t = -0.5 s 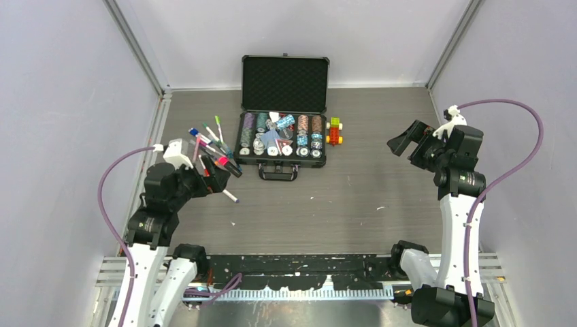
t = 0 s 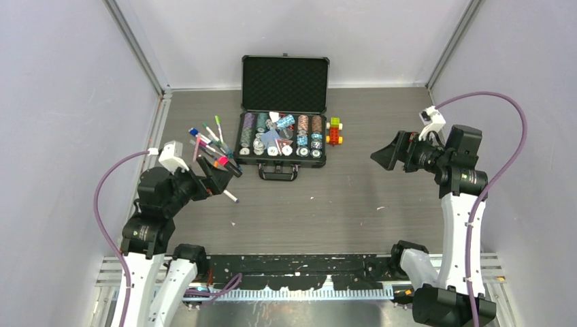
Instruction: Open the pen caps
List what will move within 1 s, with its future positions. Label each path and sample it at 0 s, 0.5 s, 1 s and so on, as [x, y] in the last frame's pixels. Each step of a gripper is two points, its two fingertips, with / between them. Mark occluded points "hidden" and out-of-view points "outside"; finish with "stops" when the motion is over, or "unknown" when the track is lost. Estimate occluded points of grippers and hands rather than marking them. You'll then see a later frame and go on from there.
right gripper: [371, 157]/[386, 164] [371, 159]/[376, 160] [384, 150]/[406, 162]

